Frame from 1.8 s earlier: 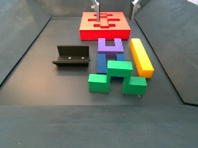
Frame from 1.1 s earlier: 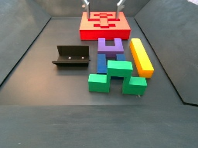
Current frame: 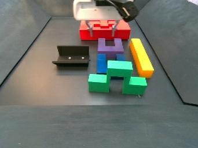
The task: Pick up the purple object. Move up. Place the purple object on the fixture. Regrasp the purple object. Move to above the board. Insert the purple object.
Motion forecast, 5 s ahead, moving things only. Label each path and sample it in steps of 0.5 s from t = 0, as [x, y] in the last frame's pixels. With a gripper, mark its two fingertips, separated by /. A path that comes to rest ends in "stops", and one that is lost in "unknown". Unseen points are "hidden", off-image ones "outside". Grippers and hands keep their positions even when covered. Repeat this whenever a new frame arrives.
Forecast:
purple U-shaped block: [110, 48] [110, 48] [110, 48] [110, 48] [110, 48] [110, 48] [111, 48] [111, 46] [110, 46] [110, 46] [110, 36]
gripper: [92, 35]/[111, 35] [90, 34]/[109, 35] [90, 38]/[109, 39] [89, 38]/[107, 39] [90, 42]/[108, 42] [91, 43]/[109, 43] [92, 44]/[110, 43] [97, 42]/[105, 42] [96, 42]/[104, 42] [95, 41]/[103, 41] [95, 32]/[103, 32]

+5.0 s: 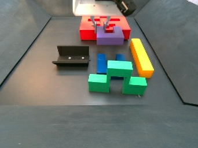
purple U-shaped block: [110, 36] [100, 30] [87, 18] [77, 8] [70, 8] [65, 15] [65, 30] [66, 42] [68, 47] [70, 48] [70, 48]
gripper: [95, 32]/[103, 32] [89, 27]/[98, 28] [72, 10]/[82, 11] outside outside [48, 1]/[60, 2] [48, 18]/[59, 18] [51, 32]/[61, 32] [51, 38]/[62, 38] [55, 39]/[65, 40] [49, 38]/[71, 39]

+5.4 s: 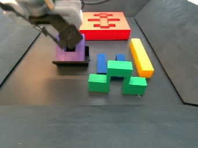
gripper: [46, 33]/[68, 34] [46, 30]/[68, 31] [46, 25]/[67, 27] [38, 18]/[61, 21] [36, 14]/[59, 18] [39, 17]/[62, 21] [42, 22]/[66, 25] [47, 29]/[70, 31] [53, 41]/[73, 39] [49, 41]/[70, 38] [50, 42]/[72, 39]

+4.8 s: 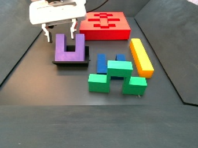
purple U-shaped block: [70, 48] [70, 48] [70, 48] [71, 46] [72, 46] [71, 43] [70, 38] hidden hidden hidden hidden
gripper: [50, 42]/[71, 39] [50, 42]/[71, 39] [49, 41]/[71, 38] [56, 40]/[66, 39] [56, 40]/[66, 38] [55, 39]/[65, 38] [48, 13]/[60, 11] outside outside outside outside

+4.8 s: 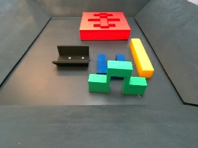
purple U-shaped block: hidden hidden hidden [106, 0] [104, 0] [103, 4] [104, 5] [104, 4] [105, 2] [104, 2] [102, 1]

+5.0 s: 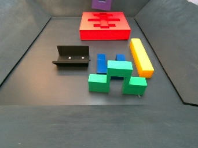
purple U-shaped block: [102, 1] [100, 0] [102, 1] [103, 1] [102, 6] [103, 6] [103, 6] [103, 7] [103, 7] [104, 8] [104, 11]
gripper: outside outside outside outside outside outside outside outside outside outside [93, 4]/[100, 4]

